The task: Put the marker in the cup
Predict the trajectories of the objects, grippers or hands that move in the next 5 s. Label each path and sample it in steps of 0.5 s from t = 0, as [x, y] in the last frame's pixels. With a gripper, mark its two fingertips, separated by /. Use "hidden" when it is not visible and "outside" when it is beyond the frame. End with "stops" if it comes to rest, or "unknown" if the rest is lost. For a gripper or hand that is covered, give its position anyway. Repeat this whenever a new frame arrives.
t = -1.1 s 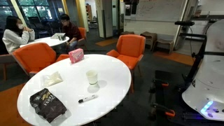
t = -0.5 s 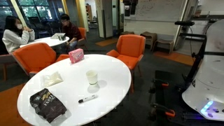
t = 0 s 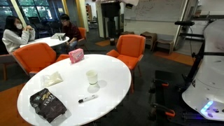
white marker with black cap: [88, 99] [88, 99] [88, 99] [88, 99] [88, 99] [88, 99] [88, 99] [87, 99] [81, 96] [76, 85] [77, 75]
gripper: [112, 39]/[112, 45] [100, 59]/[105, 68] [93, 69]/[98, 78] [93, 70]/[98, 79] [90, 83]/[94, 92] [82, 91]/[86, 99] [80, 94]/[83, 102] [80, 99]/[81, 103] [76, 100]/[77, 102] [66, 87]/[67, 88] [68, 75]/[69, 76]

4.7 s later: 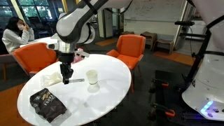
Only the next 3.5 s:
white marker with black cap: [75, 81] [78, 72] [83, 71] [87, 71] [90, 73] [92, 75] [95, 76] [95, 76]
gripper: [65, 82]/[66, 84] [70, 72]/[72, 73] [77, 67]/[79, 68] [82, 69]/[83, 70] [82, 74]/[84, 75] [84, 72]/[86, 73] [82, 70]/[87, 72] [79, 67]/[84, 71]

